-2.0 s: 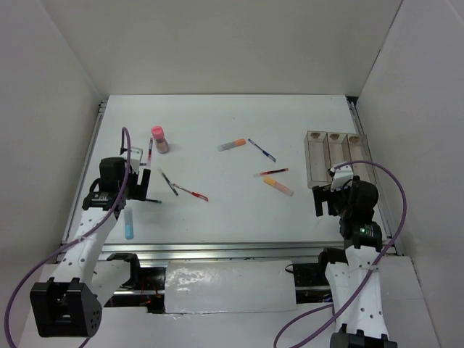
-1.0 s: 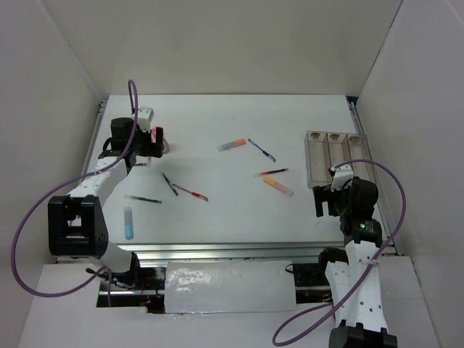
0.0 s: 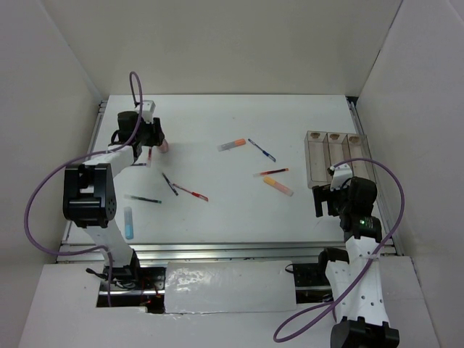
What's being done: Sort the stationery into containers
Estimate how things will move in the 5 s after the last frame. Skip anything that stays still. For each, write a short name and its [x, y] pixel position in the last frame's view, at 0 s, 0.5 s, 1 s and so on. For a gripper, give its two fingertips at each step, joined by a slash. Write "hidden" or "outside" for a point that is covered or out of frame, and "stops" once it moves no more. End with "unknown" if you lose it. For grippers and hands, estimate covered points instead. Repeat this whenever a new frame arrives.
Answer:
pink-capped clear tube: [160, 140] [170, 131] [200, 139] [214, 152] [221, 154] [235, 153] [318, 140] [363, 152] [362, 154] [358, 158] [356, 161]
robot's left gripper: [153, 134]/[164, 135] [162, 124]/[171, 126] [188, 130]/[194, 135] [206, 144]/[210, 147] [214, 145]/[217, 148] [206, 141]/[215, 146] [180, 139]/[198, 143] [177, 149]/[197, 153] [177, 152]/[196, 156] [175, 154]/[194, 157] [164, 150]/[185, 154]
robot's right gripper: [316, 202]/[340, 197] [309, 191]/[333, 181] [272, 150]/[287, 131] [233, 159]/[243, 140] [213, 166]/[222, 149] [223, 160]/[229, 152] [329, 140]/[341, 137] [358, 151]/[369, 149] [359, 155]/[370, 153] [354, 161]/[365, 159] [350, 160]/[368, 157]

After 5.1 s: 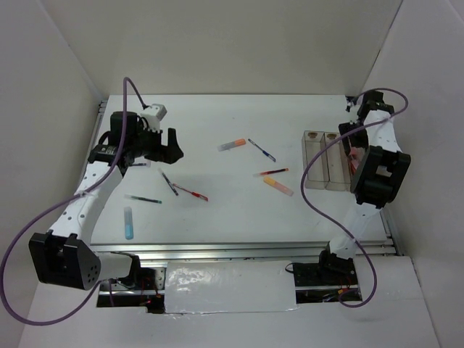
grey highlighter with orange cap: [231, 145] [231, 145] [231, 145] [230, 150] [229, 156] [236, 137] [237, 141] [238, 141] hidden [339, 157] [332, 171]
robot's left gripper: [163, 148]/[183, 153] [201, 137]/[213, 147] [220, 142]/[231, 152] [222, 145]/[229, 151] [220, 165]/[225, 167] [230, 142]/[234, 144] [233, 147]/[237, 148] [229, 150]/[242, 151] [213, 147]/[232, 150] [221, 155]/[240, 164] [211, 154]/[229, 160]
robot's right gripper: [347, 155]/[365, 151] [312, 141]/[329, 138] [302, 155]/[318, 154] [299, 156]/[314, 155] [283, 152]/[297, 154] [249, 144]/[262, 148] [236, 139]/[248, 143] [239, 140]/[242, 140] [327, 140]/[331, 141] [338, 159]/[342, 159] [323, 156]/[334, 155]

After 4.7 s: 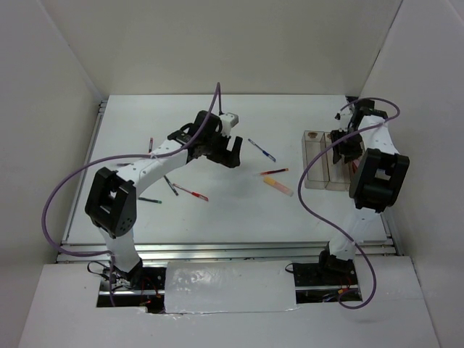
peach highlighter with yellow-orange cap: [278, 186] [278, 186] [278, 186] [278, 186] [278, 183] [306, 170] [342, 161] [340, 169] [338, 172] stops
robot's left gripper: [220, 155]/[239, 163] [197, 149]/[214, 153] [136, 147]/[155, 149] [126, 162]/[145, 162] [127, 162]/[146, 162] [135, 153]/[153, 155] [149, 148]/[169, 150] [208, 154]/[221, 165] [251, 159]/[257, 166] [260, 172]/[264, 178] [260, 178]/[261, 180]
robot's right gripper: [334, 163]/[344, 162] [298, 153]/[308, 148] [279, 184]/[288, 177] [275, 188]/[283, 182] [277, 188]/[280, 185] [299, 157]/[303, 154] [338, 163]/[343, 163] [333, 165]/[345, 165] [330, 155]/[342, 154] [327, 161]/[339, 160] [321, 164]/[332, 161]

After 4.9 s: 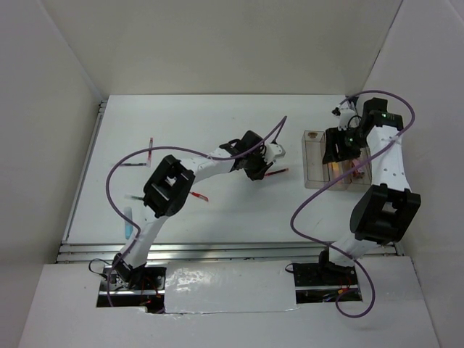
orange and black pen: [271, 173] [274, 186] [274, 187] hidden hidden hidden [323, 162] [323, 160] [315, 168] hidden hidden
robot's left gripper: [261, 176]/[262, 178] [256, 192]/[257, 194] [259, 191]/[260, 192] [265, 195]/[266, 196] [265, 196]/[266, 196] [255, 180]/[261, 184] [212, 126]/[230, 132] [208, 130]/[227, 135] [206, 134]/[225, 139] [204, 138]/[221, 142] [202, 141]/[217, 146]
robot's right gripper: [323, 162]/[334, 160] [298, 174]/[305, 167] [291, 189]/[295, 176] [275, 201]/[275, 183] [274, 195]/[273, 190] [281, 190]/[281, 188] [314, 164]/[316, 163] [318, 158]/[319, 158] [312, 148]/[321, 149] [269, 136]/[274, 134] [261, 151]/[266, 149]

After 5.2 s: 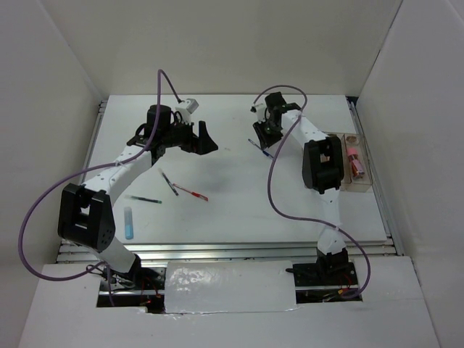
blue pen: [262, 150] [265, 155] [269, 161] [260, 173] [251, 185] [251, 186] [230, 159] [222, 138] [230, 139] [234, 140] [235, 139]
robot's left gripper: [203, 142]/[218, 146] [202, 142]/[217, 146] [189, 147]/[203, 147] [218, 179]/[226, 185] [230, 199]/[236, 207] [234, 202]/[234, 203] [226, 189]/[227, 190] [215, 159]/[216, 159] [227, 163]/[227, 163] [230, 161]/[231, 161] [232, 163]/[233, 163]
robot's right gripper: [262, 150]/[267, 147] [264, 155]/[265, 155] [271, 167]/[271, 167] [260, 182]/[260, 182] [253, 185]/[253, 185] [253, 186]/[253, 185] [257, 183]/[261, 160] [260, 146]/[274, 142] [227, 147]/[237, 153] [230, 140]/[230, 141] [231, 137]/[233, 139]

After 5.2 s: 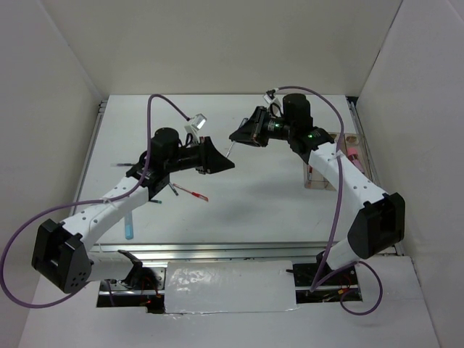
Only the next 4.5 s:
blue pen: [236, 138] [278, 147] [316, 155] [319, 161] [319, 167] stops
red pen: [191, 192] [191, 192] [191, 192] [191, 192] [191, 192] [191, 192] [213, 168] [225, 159] [233, 155] [238, 155]
robot's left gripper: [230, 163]/[235, 164] [189, 142]/[209, 144] [168, 146]/[187, 152] [180, 167]/[188, 181] [190, 184]/[190, 195] [191, 188]/[190, 194] [214, 175]/[214, 176] [226, 145]/[227, 145] [235, 151]/[236, 151] [237, 156]/[237, 156]
robot's right gripper: [231, 136]/[232, 137] [305, 121]/[307, 121] [314, 152]/[316, 152] [313, 158]/[321, 158] [312, 141]/[320, 140] [309, 139]/[317, 138] [304, 138]/[313, 137] [266, 138]/[278, 135] [238, 141]/[248, 141] [237, 141]/[237, 141]

